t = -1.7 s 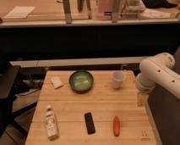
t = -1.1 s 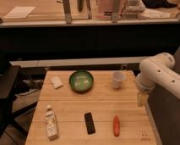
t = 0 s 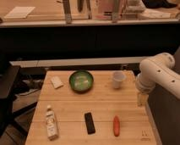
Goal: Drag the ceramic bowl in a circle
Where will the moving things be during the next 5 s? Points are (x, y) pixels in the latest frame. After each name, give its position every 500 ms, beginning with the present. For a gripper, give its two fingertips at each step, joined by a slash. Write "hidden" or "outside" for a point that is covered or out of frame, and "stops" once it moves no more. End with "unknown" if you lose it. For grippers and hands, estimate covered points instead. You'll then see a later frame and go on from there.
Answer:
robot's right gripper: (139, 105)/(133, 85) (134, 102)/(128, 82) (128, 97)/(121, 78) (121, 93)/(113, 75) (115, 89)/(106, 72) (112, 86)/(102, 70) (109, 84)/(98, 68) (107, 83)/(96, 68) (105, 82)/(94, 68) (103, 83)/(92, 70) (102, 84)/(90, 72)

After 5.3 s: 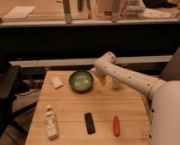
green ceramic bowl: (81, 82) (81, 82) (81, 82) (81, 82) (81, 82) (81, 82) (81, 82) (85, 82) (86, 83) (86, 85) (85, 86)
robot's right gripper: (101, 85)/(90, 74) (100, 87)/(88, 76) (99, 88)/(87, 78) (98, 90)/(86, 80) (97, 91)/(85, 81) (97, 91)/(85, 82) (93, 90)/(88, 85) (94, 89)/(93, 89) (94, 91)/(93, 90) (94, 92)/(93, 92) (93, 94)/(92, 93)

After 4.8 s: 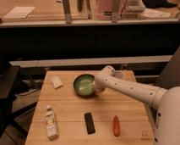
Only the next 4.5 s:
green ceramic bowl: (85, 85) (84, 87) (83, 88) (83, 89) (82, 90) (82, 90) (81, 90) stops
robot's right gripper: (94, 93)/(93, 93) (93, 95)/(92, 94) (94, 95)/(93, 95) (92, 96)/(91, 96) (92, 97)/(91, 96) (92, 97)/(91, 96) (91, 97)/(90, 96) stops

